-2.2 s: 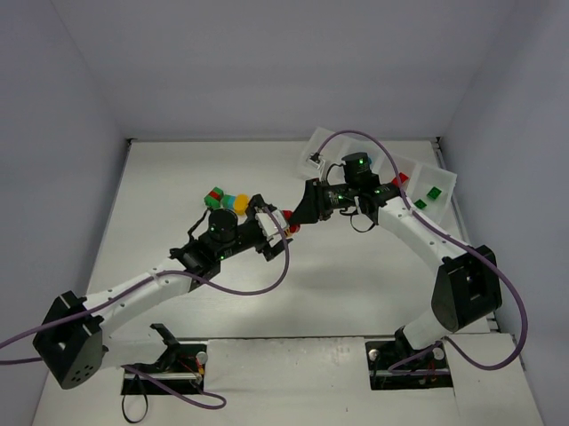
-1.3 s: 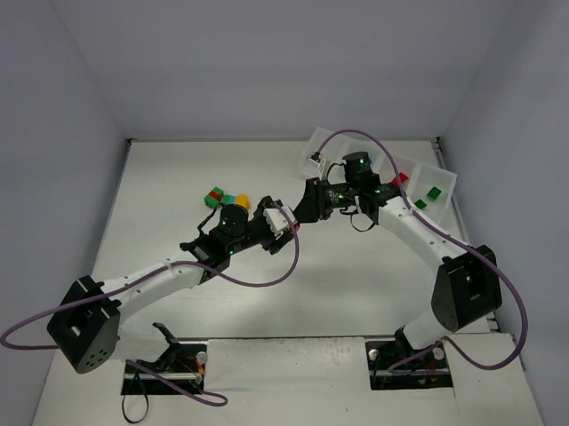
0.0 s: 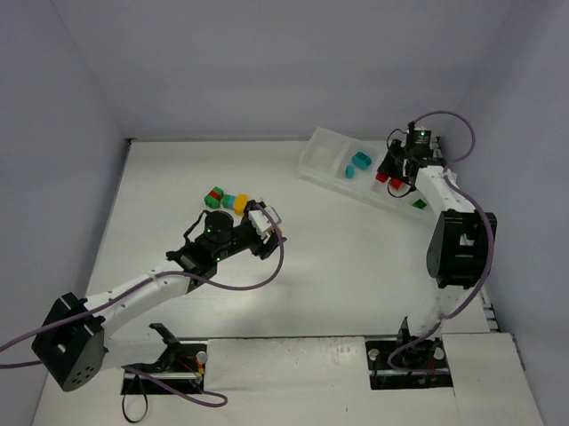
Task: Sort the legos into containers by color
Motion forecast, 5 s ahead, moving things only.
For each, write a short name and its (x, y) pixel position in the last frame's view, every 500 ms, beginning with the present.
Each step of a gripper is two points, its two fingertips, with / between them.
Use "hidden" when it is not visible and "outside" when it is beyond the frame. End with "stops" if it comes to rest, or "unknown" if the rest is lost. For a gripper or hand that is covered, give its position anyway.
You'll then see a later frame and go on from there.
red rounded lego: (389, 180) (382, 190) (382, 190) hidden hidden hidden hidden (382, 190) hidden hidden hidden
orange printed lego: (276, 231) (276, 232) (283, 224) (285, 221) (291, 214) (310, 184) (328, 158) stops
yellow rounded lego: (241, 204) (241, 204) (241, 204) (241, 204) (241, 204) (241, 204) (241, 204) (241, 204) (242, 204) (248, 208) (265, 222)
small teal lego: (230, 201) (230, 201) (230, 201) (230, 201) (230, 201) (230, 201) (230, 201) (230, 201) (230, 201) hidden (251, 225)
robot's left gripper: (272, 219)/(283, 235) (273, 221)/(283, 237) (280, 212)/(289, 229) (283, 210)/(293, 227) (277, 204)/(293, 228) (222, 207)/(248, 218) (204, 216)/(230, 223) (212, 186)/(227, 202) (223, 190)/(228, 207) (238, 202)/(239, 207) (255, 220)/(256, 226)
robot's right gripper: (379, 172)/(386, 175) (372, 164)/(395, 173) (293, 210)/(306, 204) (278, 221)/(287, 215) (282, 213)/(285, 211) (313, 144)/(320, 145) (310, 143)/(328, 146) (316, 164)/(333, 166) (321, 188)/(338, 188) (319, 197)/(335, 197) (298, 211)/(316, 212)

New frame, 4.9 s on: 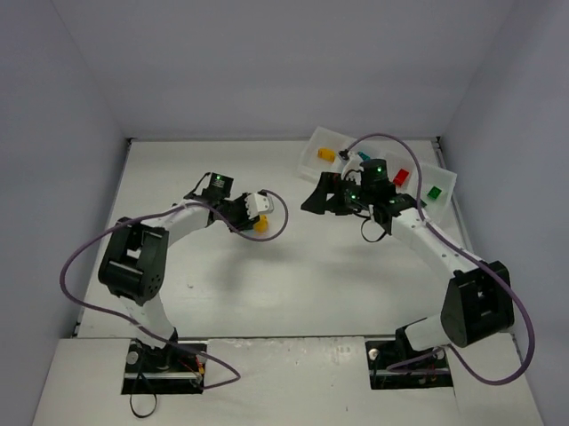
orange printed lego: (326, 155) (326, 155) (326, 155) hidden hidden (324, 168) (323, 167) hidden hidden (321, 166) (321, 166)
yellow rounded lego: (260, 223) (280, 221) (283, 219) (300, 184) (318, 154) (326, 155) hidden (329, 156) stops
small teal lego: (251, 225) hidden hidden hidden (268, 227) (269, 223) (269, 221) hidden hidden hidden hidden
robot's left gripper: (251, 220)/(252, 225) (271, 214)/(273, 221) (271, 214)/(273, 221) (264, 222)/(266, 228) (265, 222)/(267, 228) (265, 217)/(267, 223) (264, 215)/(267, 221) (265, 210)/(268, 216) (266, 210)/(268, 217) (260, 203)/(268, 221) (260, 215)/(266, 233)
robot's right gripper: (303, 208)/(320, 209) (283, 212)/(303, 214) (282, 215)/(287, 216) (307, 192)/(311, 193) (317, 150)/(323, 151) (307, 161)/(325, 166) (270, 199)/(285, 199) (264, 217)/(279, 217) (267, 217)/(270, 217) stops

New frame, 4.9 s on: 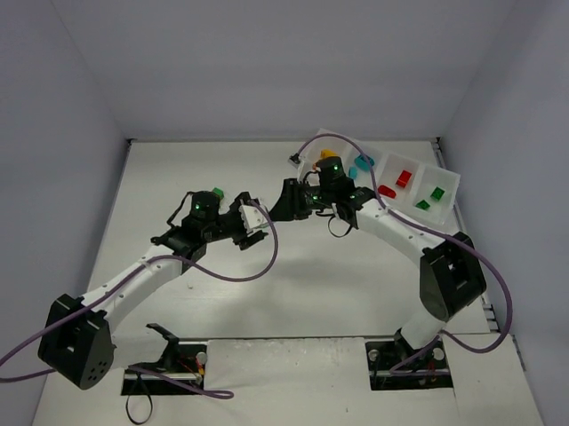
small teal lego: hidden (269, 221) (272, 220) (320, 176) (364, 173) (365, 180) hidden (365, 180) hidden (365, 180) (365, 180)
flat green lego: hidden hidden hidden (263, 222) (264, 220) (267, 220) hidden hidden (298, 204) hidden (431, 201)
robot's left gripper: (259, 211)/(266, 231) (263, 214)/(268, 228) (266, 216)/(268, 223) (262, 220)/(265, 226) (264, 215)/(267, 222) (268, 217)/(271, 224) (277, 211)/(279, 218) (280, 212)/(283, 220) (268, 203)/(281, 226) (220, 200)/(245, 209) (193, 204)/(213, 205)
robot's right gripper: (269, 219)/(273, 218) (269, 218)/(273, 217) (272, 218)/(276, 217) (328, 177)/(333, 177) (346, 167)/(365, 172) (309, 180)/(326, 179) (277, 214)/(290, 210) (269, 217)/(279, 214) (304, 197)/(309, 198) (427, 176)/(434, 180) (424, 177)/(441, 188)

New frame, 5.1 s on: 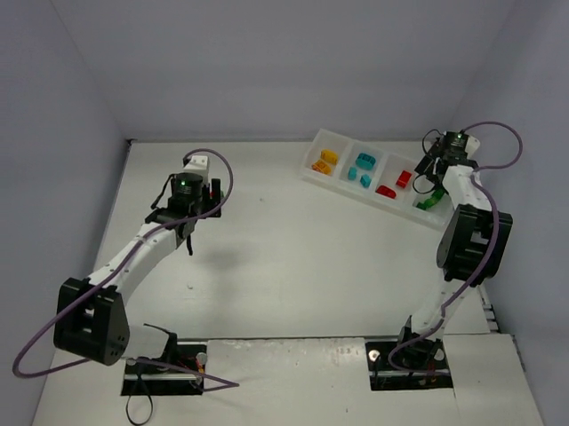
green rounded lego: hidden (212, 202) (214, 202) (231, 181) (247, 184) (259, 193) (260, 191) (265, 201) (302, 205) hidden (438, 206)
small red lego: (214, 195) (214, 195) hidden hidden hidden hidden hidden (252, 188) (245, 187) (254, 203) (257, 206)
green square lego: (218, 192) hidden hidden hidden hidden hidden hidden (250, 182) (242, 181) (254, 195) (256, 200)
robot's left gripper: (193, 202)/(214, 203) (203, 184)/(219, 187) (214, 197)/(218, 198) (226, 176)/(232, 174) (251, 184)/(255, 180) (255, 189)/(258, 185) (258, 191)/(261, 186) (254, 190)/(257, 185) (240, 187)/(243, 182) (247, 201)/(252, 198) (250, 201)/(255, 203)
robot's right gripper: (423, 174)/(440, 186) (362, 172)/(381, 179) (347, 195)/(365, 200) (297, 206)/(317, 205) (264, 206)/(285, 200) (261, 197)/(280, 192) (259, 196)/(276, 192) (260, 196)/(267, 195) (315, 198)/(322, 198) (426, 186)/(433, 191) (416, 175)/(434, 188)

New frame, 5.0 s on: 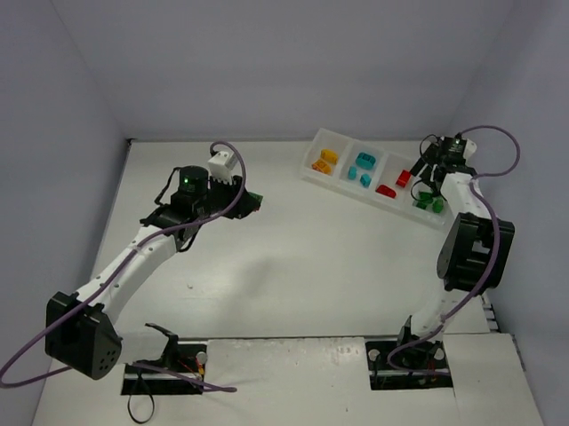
small red lego: (257, 206) hidden hidden hidden hidden (270, 218) (271, 220) (272, 218) (273, 215) (275, 212) hidden
green square lego: (256, 200) (263, 203) (269, 206) hidden hidden (329, 182) hidden hidden hidden (429, 203) (429, 203)
robot's left gripper: (250, 201)/(255, 203) (261, 205)/(265, 210) (266, 205)/(270, 211) (269, 207)/(273, 213) (268, 210)/(272, 216) (268, 213)/(271, 219) (269, 216)/(273, 222) (270, 216)/(273, 222) (272, 212)/(275, 218) (274, 206)/(278, 212) (274, 206)/(278, 213)
robot's right gripper: (416, 175)/(434, 188) (310, 179)/(325, 179) (274, 205)/(287, 204) (270, 210)/(278, 209) (272, 212)/(277, 212) (343, 180)/(348, 181) (418, 191)/(425, 194) (421, 185)/(443, 197) (328, 166)/(348, 169) (270, 207)/(284, 205) (265, 210)/(270, 209)

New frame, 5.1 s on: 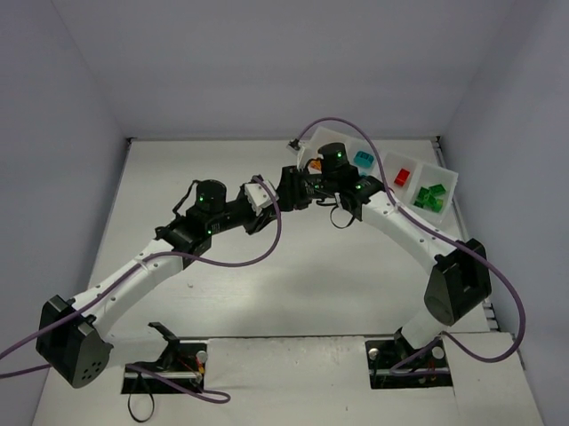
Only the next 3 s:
small red lego: hidden (349, 173) (377, 175) (387, 178) stops
robot's left gripper: (274, 206)/(277, 212) (250, 196)/(266, 210) (200, 215)/(230, 220) (180, 225)/(212, 225) (155, 214)/(189, 210) (138, 231)/(172, 224) (141, 237)/(175, 230)
robot's right gripper: (266, 209)/(271, 208) (349, 170)/(356, 171) (384, 168)/(398, 173) (393, 136)/(424, 147) (415, 189)/(453, 195) (417, 211)/(455, 216) (416, 213)/(455, 217)

